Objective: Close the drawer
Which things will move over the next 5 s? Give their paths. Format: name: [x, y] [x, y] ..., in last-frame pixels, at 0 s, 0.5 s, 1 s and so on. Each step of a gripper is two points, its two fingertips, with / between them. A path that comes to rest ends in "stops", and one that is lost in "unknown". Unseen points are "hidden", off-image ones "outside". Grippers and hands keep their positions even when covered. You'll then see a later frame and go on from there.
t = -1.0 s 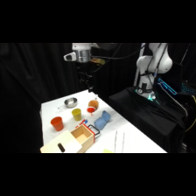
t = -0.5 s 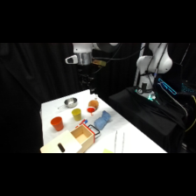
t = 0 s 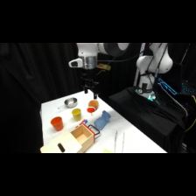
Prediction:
wooden drawer with red front and black handle: [81, 138] [81, 138] [81, 138] [81, 138] [81, 138] [81, 138] [81, 138] [81, 139] [80, 139] [77, 141] [73, 145]
gripper: [86, 93]/[95, 98] [88, 98]/[97, 104] [91, 106]/[100, 113] [90, 113]/[99, 120] [92, 120]/[101, 127] [93, 125]/[102, 133] [92, 129]/[101, 137] [91, 131]/[100, 139] [90, 132]/[98, 140] [87, 132]/[96, 140] [83, 136]/[92, 145]

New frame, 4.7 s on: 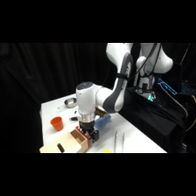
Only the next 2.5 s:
wooden drawer with red front and black handle: [75, 143] [70, 147] [69, 149] stops
gripper: [85, 133]/[94, 142] [81, 138]/[91, 147] [78, 142]/[88, 152] [80, 140]/[91, 150] [82, 128]/[94, 138] [82, 118]/[93, 127]

